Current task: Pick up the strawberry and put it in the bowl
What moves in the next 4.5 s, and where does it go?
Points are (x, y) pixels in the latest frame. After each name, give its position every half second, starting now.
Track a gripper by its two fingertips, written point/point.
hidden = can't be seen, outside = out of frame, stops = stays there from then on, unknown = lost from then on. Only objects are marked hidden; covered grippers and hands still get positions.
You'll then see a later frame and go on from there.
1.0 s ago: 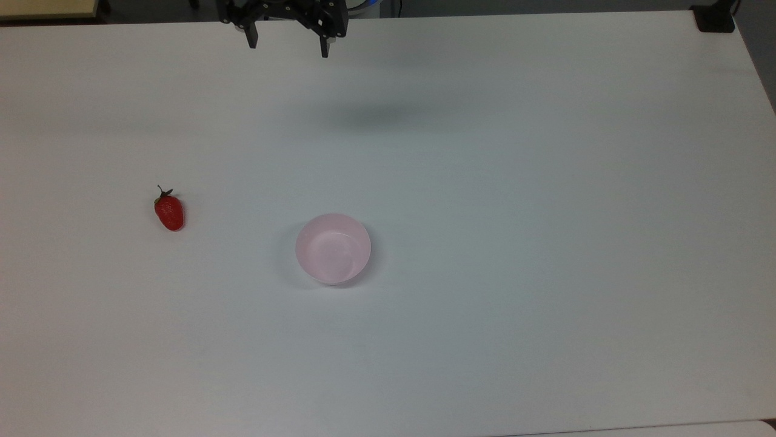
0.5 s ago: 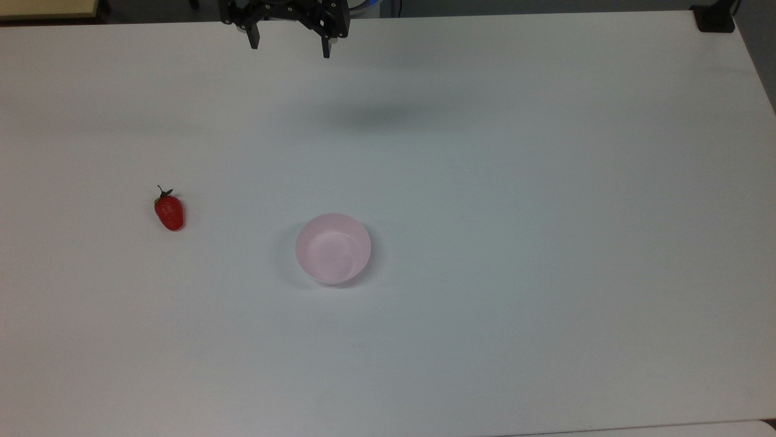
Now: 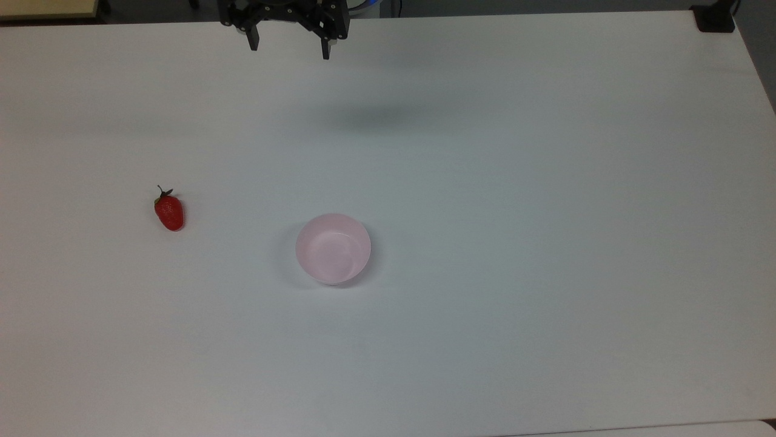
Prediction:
red strawberry: (169, 211) (169, 211) (169, 211) (169, 211) (169, 211) (163, 210) (227, 218) (317, 233) (347, 261) (347, 261)
gripper: (259, 47)/(325, 55) (214, 74)/(280, 76) (161, 146)/(222, 147) (148, 194)/(204, 198) (141, 207)/(188, 211) (152, 223)/(175, 225) (214, 227)/(238, 231) (309, 244)/(332, 250) (305, 228)/(359, 241) (316, 105)/(380, 115)

